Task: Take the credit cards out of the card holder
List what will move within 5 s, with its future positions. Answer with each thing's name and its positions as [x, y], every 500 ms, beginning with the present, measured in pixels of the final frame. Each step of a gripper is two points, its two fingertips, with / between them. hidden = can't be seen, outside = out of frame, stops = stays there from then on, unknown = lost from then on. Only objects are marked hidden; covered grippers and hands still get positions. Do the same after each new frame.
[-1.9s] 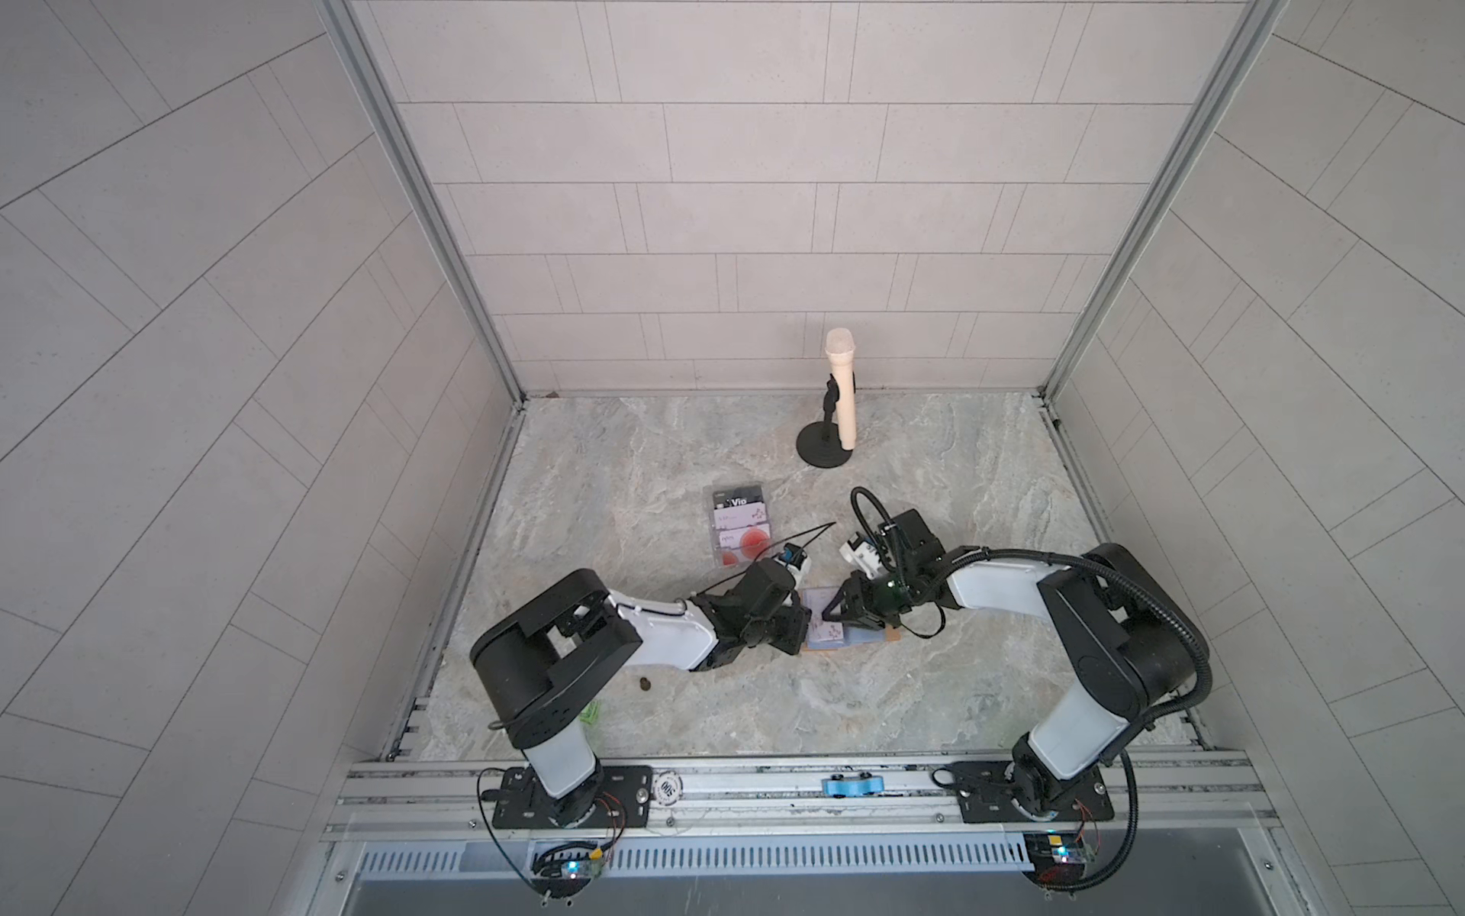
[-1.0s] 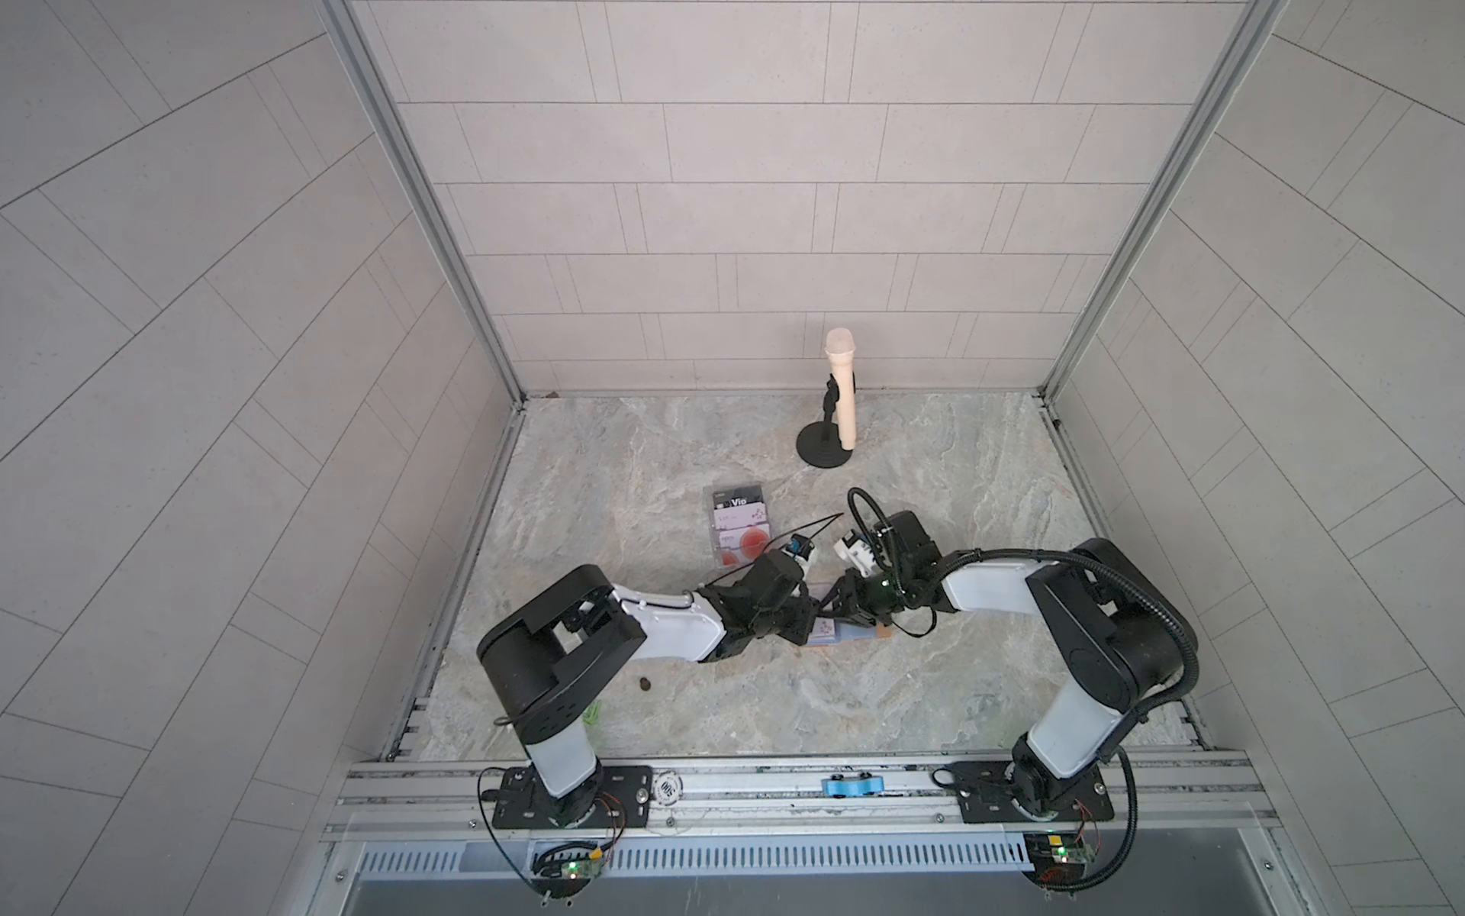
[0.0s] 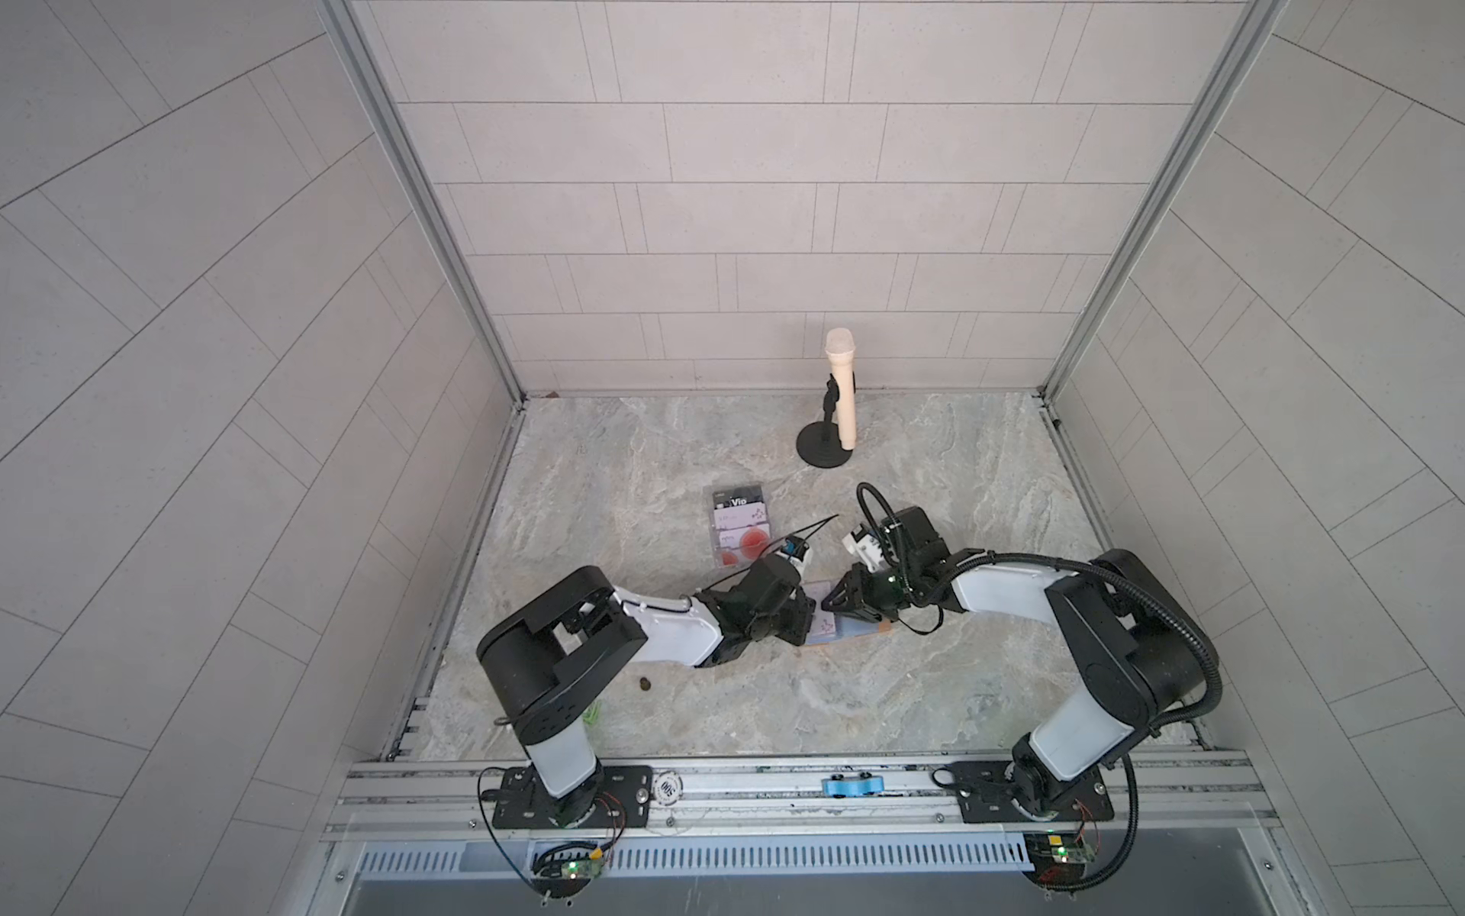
pale pink patterned credit card: [820, 611] [819, 611] [818, 611] [819, 610] [827, 605] [845, 605] [856, 595] [856, 582] [824, 618] [810, 630] [808, 634]
left gripper: [815, 605]/[815, 600] [813, 606]/[813, 601] [811, 606]/[811, 602] [810, 607]/[810, 602] [812, 607]/[810, 602] [813, 609]/[810, 604] [805, 599]/[804, 593] [797, 582]/[797, 575] [810, 611]/[801, 589] [817, 623]/[813, 614] [808, 621]/[807, 616]
right gripper: [820, 609]/[820, 602] [816, 609]/[816, 603] [812, 609]/[812, 604] [814, 607]/[814, 603] [826, 605]/[826, 600] [845, 606]/[845, 602] [857, 597]/[855, 592] [858, 584]/[856, 579] [820, 618]/[820, 614] [808, 632]/[808, 627] [808, 636]/[808, 631]

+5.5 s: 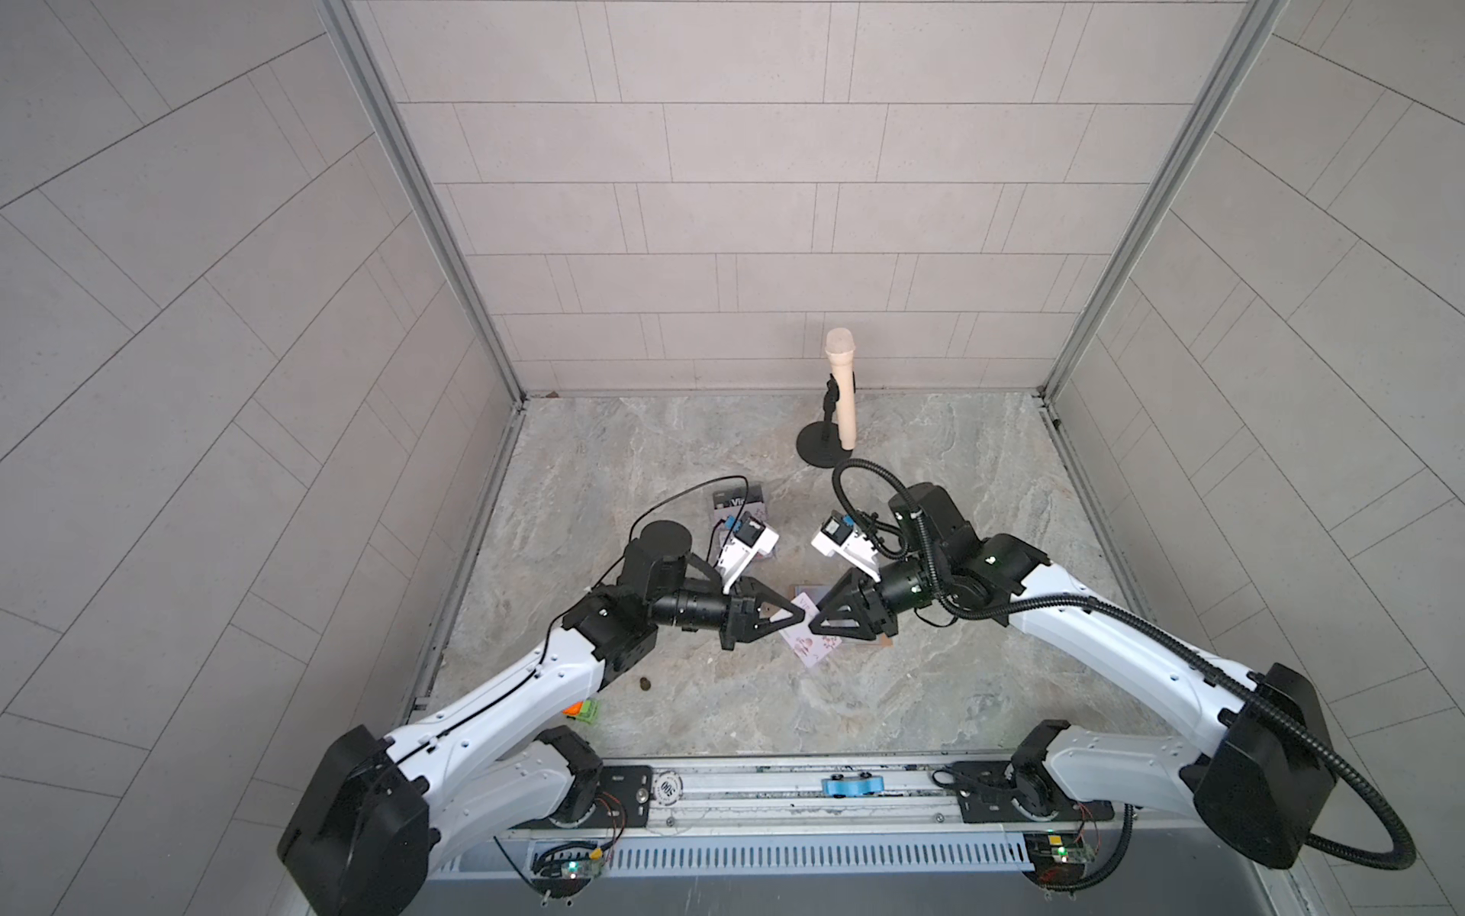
pale pink patterned credit card: [806, 632] [791, 582] [780, 540] [778, 517] [778, 506] [779, 506] [791, 543] [799, 598] [794, 609] [787, 612] [782, 613]
left gripper: [806, 618]/[806, 614] [791, 573]/[790, 568] [777, 534]/[775, 529] [771, 512]/[769, 508] [767, 501]/[765, 497] [770, 501]/[767, 496] [778, 538]/[773, 526] [785, 590]/[772, 566] [783, 609]/[781, 602] stops
right gripper: [810, 634]/[813, 623] [812, 593]/[822, 577] [801, 559]/[809, 548] [787, 533]/[792, 524] [787, 517]/[790, 513] [789, 515]/[791, 510] [805, 551]/[805, 547] [815, 603]/[815, 598] [808, 612]/[808, 607] stops

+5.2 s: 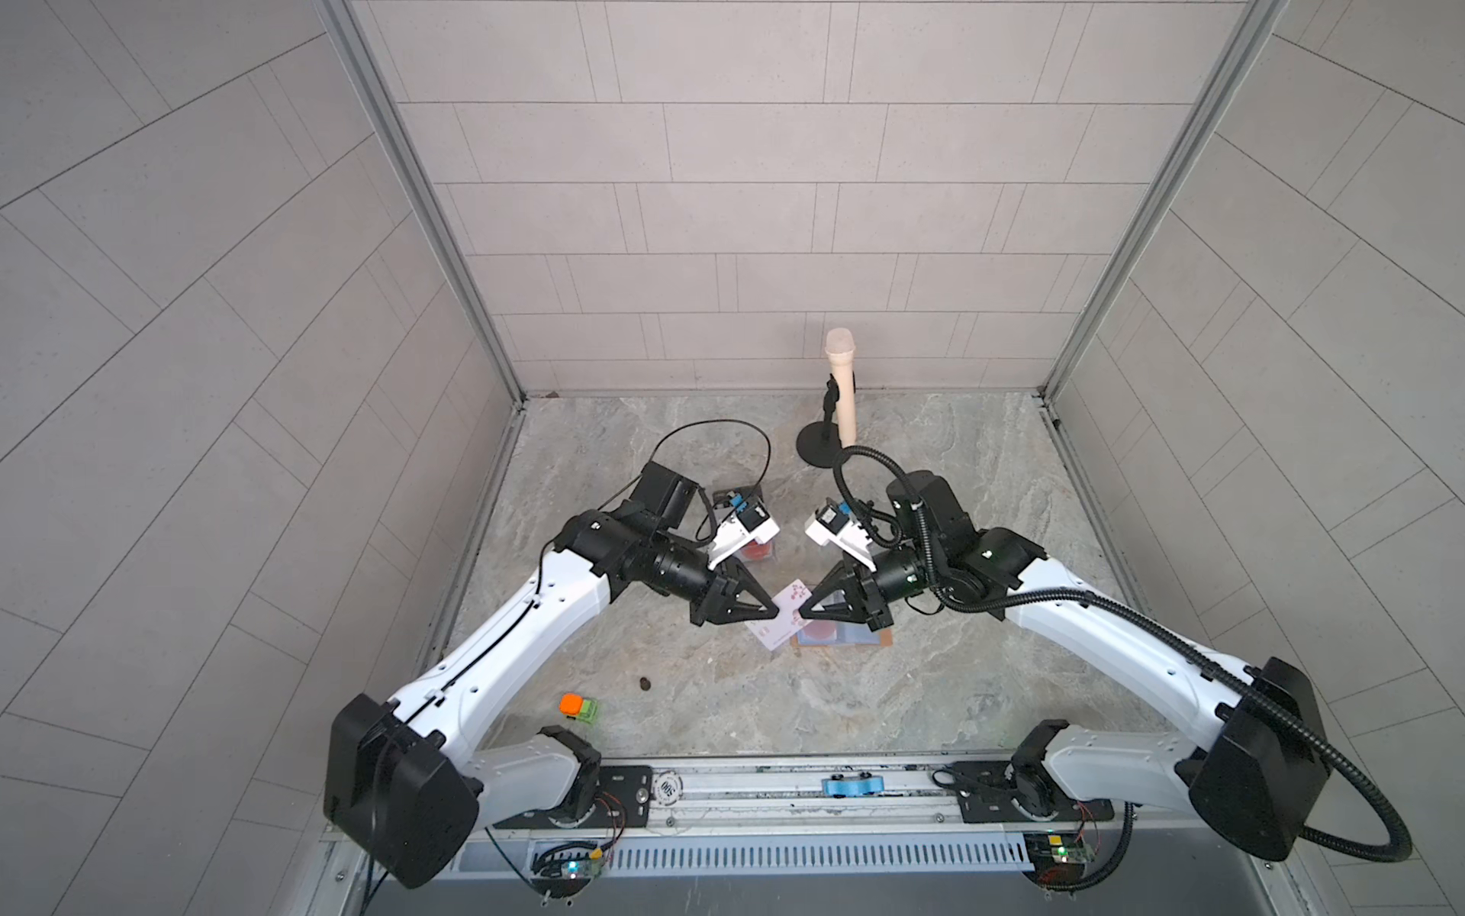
pale pink patterned credit card: [781, 614] [765, 588] [738, 546] [733, 522] stops
left gripper: [778, 614]/[778, 609] [762, 589]/[761, 583] [733, 548]/[732, 543] [731, 520]/[728, 516] [739, 510]/[736, 505] [743, 513]/[741, 508] [747, 516]/[745, 512] [751, 518]/[744, 511] [751, 513]/[742, 504] [753, 499]/[742, 490] [753, 547]/[745, 536]
right gripper: [799, 616]/[799, 609] [800, 601]/[810, 582] [829, 590]/[827, 569] [858, 591]/[848, 573] [874, 593]/[863, 574] [878, 592]/[868, 574] [882, 591]/[872, 573] [884, 591]/[874, 572] [884, 591]/[872, 572] [881, 591]/[870, 572] [870, 594]/[858, 577]

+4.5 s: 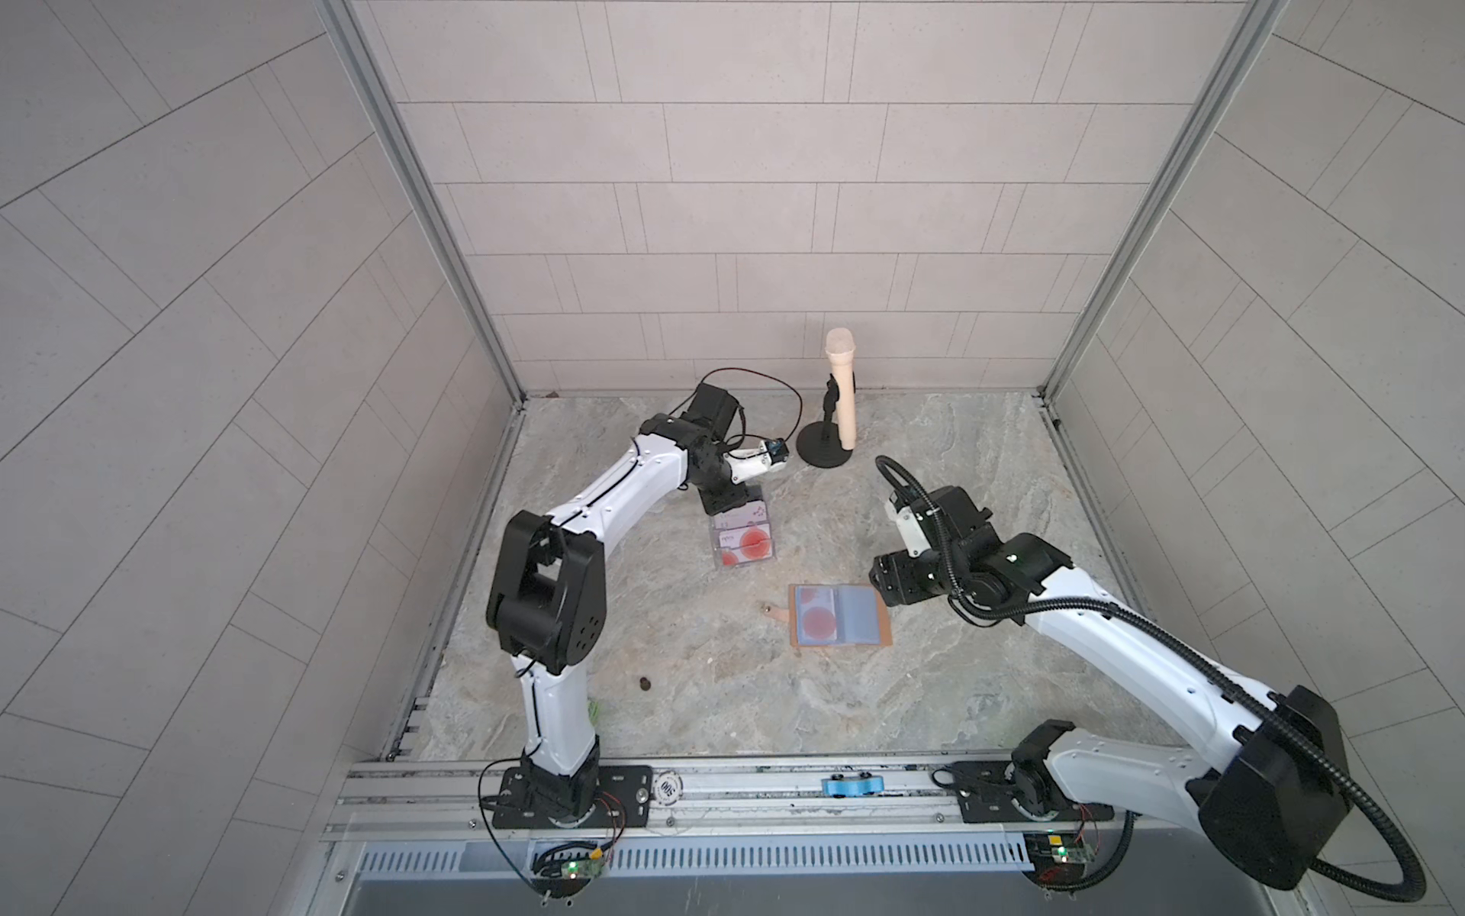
left gripper: [753, 499]/[742, 490] [753, 547]/[745, 536] [781, 593]/[775, 583] [790, 602]/[786, 594] [788, 605]/[786, 598] [781, 612]/[779, 606] stops
right gripper: [881, 591]/[870, 572] [870, 594]/[858, 577] [855, 595]/[845, 579] [847, 602]/[838, 585] [839, 611]/[830, 593] [821, 616]/[812, 598] [803, 615]/[794, 595] stops

